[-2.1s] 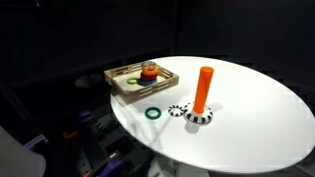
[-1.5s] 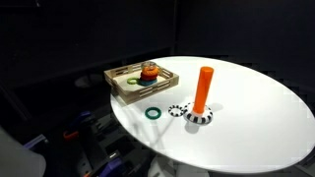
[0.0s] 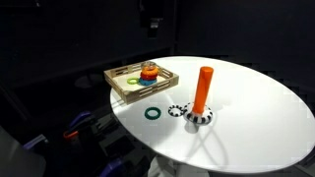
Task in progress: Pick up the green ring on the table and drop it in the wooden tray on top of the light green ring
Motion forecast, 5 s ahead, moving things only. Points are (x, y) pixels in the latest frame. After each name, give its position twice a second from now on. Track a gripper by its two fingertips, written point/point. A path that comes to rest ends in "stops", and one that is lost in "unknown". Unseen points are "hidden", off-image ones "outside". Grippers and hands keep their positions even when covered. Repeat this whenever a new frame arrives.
dark green ring: (153, 113) (153, 113) (153, 113) (153, 113) (153, 113) (153, 113) (153, 113) (153, 113) (153, 112) (154, 104) (152, 93)
gripper: (151, 38)/(144, 30) (152, 40)/(145, 31) (151, 65)/(145, 54) (152, 92)/(147, 79) (150, 113)/(146, 99) (151, 120)/(147, 106) (154, 121)/(151, 107) (156, 123)/(153, 108) (157, 121)/(156, 110) (159, 114)/(158, 104) (152, 93)/(152, 84)

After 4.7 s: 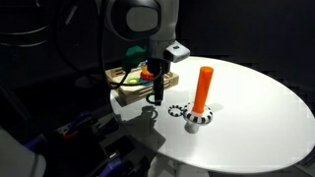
dark green ring: (154, 98) (151, 89) (148, 80) (143, 77) (136, 72) (132, 73) (130, 75) (129, 79) (129, 81) stops
gripper: (157, 105)/(157, 95) (151, 87)/(150, 78) (150, 84)/(150, 75) (147, 83)/(145, 75) (140, 76)/(137, 70) (137, 76)/(132, 70) (134, 79)/(129, 73) (134, 82)/(129, 77) (137, 83)/(129, 75) (135, 83)/(126, 77) (136, 78)/(127, 72)

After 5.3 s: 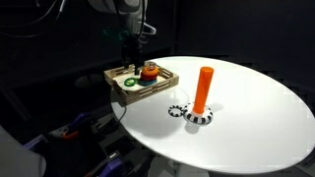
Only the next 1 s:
gripper: (136, 75)/(127, 69) (142, 64)/(131, 59) (150, 50)/(139, 46)

